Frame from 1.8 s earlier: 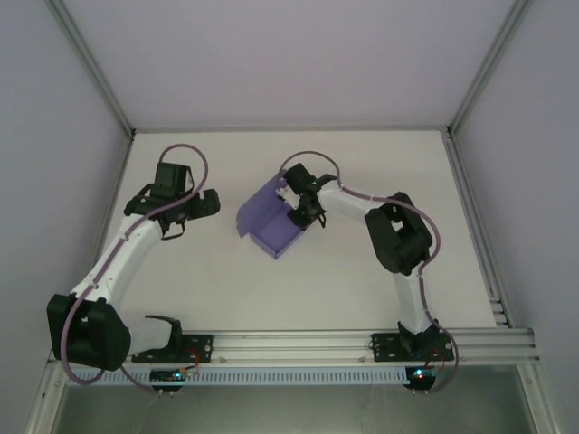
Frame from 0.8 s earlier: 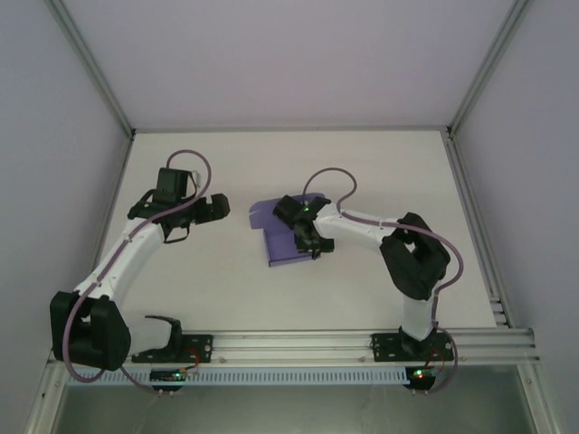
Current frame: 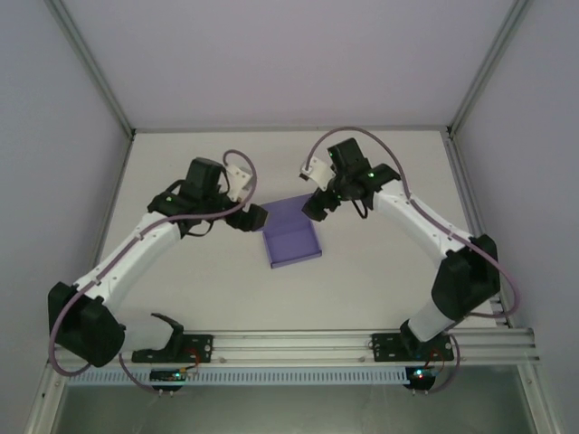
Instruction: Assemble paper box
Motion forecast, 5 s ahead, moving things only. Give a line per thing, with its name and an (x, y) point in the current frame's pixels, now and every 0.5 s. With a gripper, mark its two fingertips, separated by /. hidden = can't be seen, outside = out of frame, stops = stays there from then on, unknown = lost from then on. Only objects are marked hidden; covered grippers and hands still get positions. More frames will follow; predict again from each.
purple paper box: (289, 231) (289, 231) (290, 229) (290, 215) (293, 202) (294, 197) (293, 198) (292, 205) (290, 210) (288, 212) (284, 217)
robot's left gripper: (240, 196)/(264, 210) (253, 211)/(265, 219) (254, 211)/(260, 215) (256, 207)/(256, 207) (266, 182)/(266, 182) (271, 176)/(271, 176) (271, 187)/(271, 187) (270, 197)/(275, 197) (254, 196)/(284, 192) (230, 182)/(256, 169) (244, 202)/(266, 188)
robot's right gripper: (305, 206)/(321, 180) (310, 210)/(317, 192) (312, 208)/(315, 199) (313, 200)/(314, 199) (316, 186)/(317, 186) (313, 181)/(313, 181) (311, 192)/(312, 192) (313, 196)/(313, 196) (310, 200)/(310, 200) (310, 203)/(310, 203) (305, 209)/(306, 209)

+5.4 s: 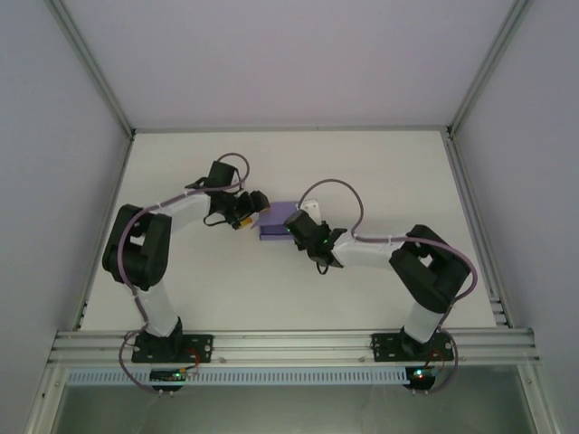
purple paper box: (284, 220) (285, 218) (286, 217) (287, 216) (286, 215) (285, 215) (284, 214) (293, 208) (314, 199) (322, 195) (321, 200)
robot's left gripper: (252, 215)/(268, 204) (258, 217)/(272, 207) (262, 214)/(272, 207) (263, 212)/(268, 208) (262, 210)/(264, 208) (261, 210)/(263, 208) (260, 210)/(262, 207) (255, 194)/(273, 188) (280, 182)/(303, 210) (289, 188)/(302, 219) (289, 183)/(300, 211)
robot's right gripper: (304, 227)/(309, 226) (307, 234)/(327, 230) (325, 235)/(357, 233) (326, 211)/(354, 216) (305, 197)/(329, 205) (294, 203)/(314, 214) (291, 200)/(300, 207) (301, 195)/(309, 201) (333, 187)/(339, 196) (331, 189)/(336, 199) (328, 193)/(332, 204)

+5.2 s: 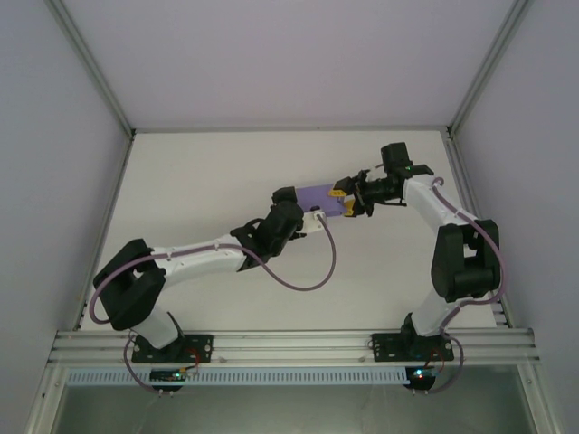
purple paper box: (321, 202) (316, 203) (311, 204) (302, 212) (292, 225) (289, 233) stops
robot's left gripper: (292, 188)/(300, 211) (290, 193)/(295, 208) (281, 192)/(286, 204) (269, 207)/(274, 220) (267, 223)/(270, 236) (270, 226)/(273, 238) stops
robot's right gripper: (329, 195)/(334, 206) (326, 195)/(332, 210) (332, 180)/(343, 208) (353, 166)/(380, 178) (348, 179)/(380, 170) (335, 201)/(362, 189) (327, 226)/(343, 207) (320, 222)/(327, 210) (315, 217)/(320, 210) (314, 213)/(314, 213) (312, 213)/(312, 213)

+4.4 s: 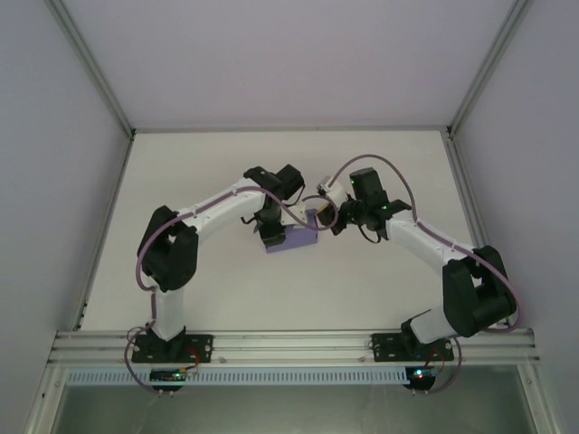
robot's left gripper: (272, 224)/(275, 236) (271, 223)/(274, 235) (272, 222)/(275, 234) (271, 222)/(275, 234) (275, 218)/(281, 237) (263, 199)/(279, 228) (238, 208)/(255, 222) (240, 220)/(255, 228) (249, 232)/(251, 232) (254, 230)/(254, 230) (258, 231)/(258, 231)
robot's right gripper: (315, 213)/(315, 213) (312, 213)/(312, 213) (311, 213)/(311, 213) (312, 214)/(312, 214) (312, 213)/(312, 213) (307, 218)/(308, 218) (306, 219)/(306, 219) (304, 218)/(304, 218) (303, 221)/(303, 221) (306, 226)/(306, 226) (309, 229)/(309, 229)

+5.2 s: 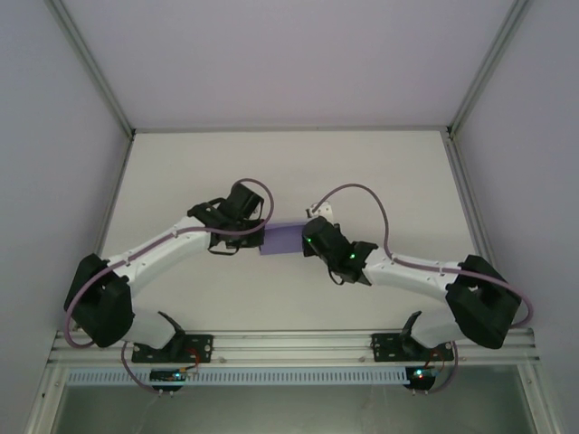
robot's left gripper: (258, 233)/(258, 233) (258, 231)/(258, 231) (258, 231)/(258, 231) (253, 227)/(266, 227) (246, 218)/(265, 214) (257, 229)/(264, 227) (260, 227)/(262, 226) (247, 204)/(275, 200) (199, 198)/(230, 190) (181, 215)/(214, 205) (182, 218)/(214, 209)
robot's right gripper: (309, 229)/(309, 229) (298, 236)/(321, 226) (302, 210)/(321, 207) (305, 222)/(319, 222) (305, 224)/(317, 224) (304, 229)/(311, 226) (306, 225)/(310, 223) (299, 212)/(319, 207) (287, 228)/(298, 196) (289, 239)/(289, 208) (286, 238)/(285, 217)

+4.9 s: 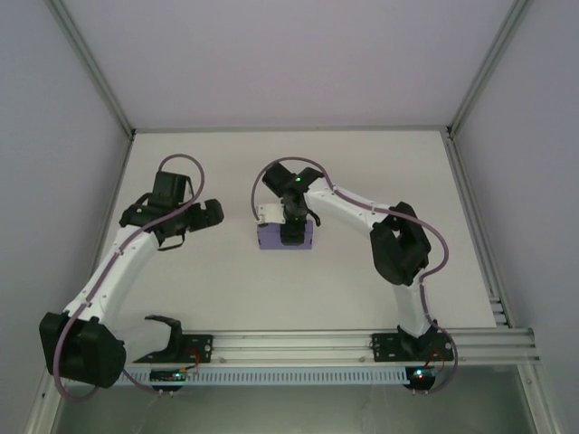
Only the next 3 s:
purple paper box: (285, 233) (285, 210) (290, 192) (292, 207) stops
robot's left gripper: (182, 218)/(214, 209) (183, 219)/(215, 211) (181, 221)/(213, 212) (183, 221)/(215, 211) (180, 210)/(212, 201) (155, 210)/(188, 203) (150, 221)/(183, 214)
robot's right gripper: (287, 239)/(286, 217) (287, 219)/(287, 206) (293, 190)/(294, 177) (293, 235)/(293, 205) (297, 220)/(316, 190) (380, 207)/(412, 208) (382, 207)/(412, 209)

